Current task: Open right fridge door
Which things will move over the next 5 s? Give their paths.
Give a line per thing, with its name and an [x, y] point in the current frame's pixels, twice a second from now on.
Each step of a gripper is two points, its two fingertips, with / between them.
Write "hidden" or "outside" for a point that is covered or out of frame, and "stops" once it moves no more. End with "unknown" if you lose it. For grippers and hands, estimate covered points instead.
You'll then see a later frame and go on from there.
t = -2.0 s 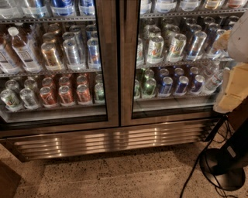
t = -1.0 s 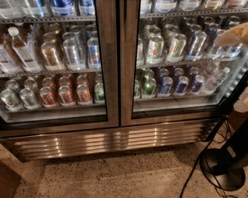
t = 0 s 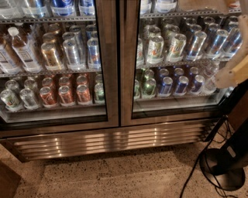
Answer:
robot gripper: [216, 83]/[179, 5] [201, 78]/[182, 4] [177, 56]/[170, 0] [163, 38]/[157, 0] [151, 34]/[147, 2] [140, 38]/[138, 4] [129, 42]/[129, 6] [125, 48]/[126, 16] [124, 50]/[125, 19] stops

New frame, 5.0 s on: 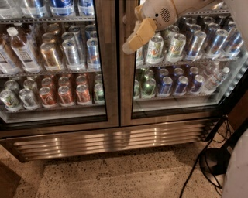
robot gripper: [124, 50]/[124, 19] [124, 50]/[124, 19] [125, 50]/[124, 19] [126, 50]/[124, 18] [126, 50]/[124, 18] [121, 46]/[123, 18] [120, 40]/[123, 18] [120, 33]/[123, 19] [121, 29]/[122, 19] [121, 26]/[122, 19] [121, 25]/[122, 19]

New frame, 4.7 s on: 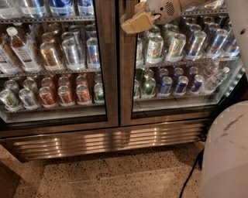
robot gripper: [122, 26]/[122, 19] [121, 24]/[122, 19] [121, 24]/[122, 19] [121, 23]/[121, 19] [120, 22]/[120, 19] [119, 22]/[120, 19] [119, 21]/[120, 17] stops

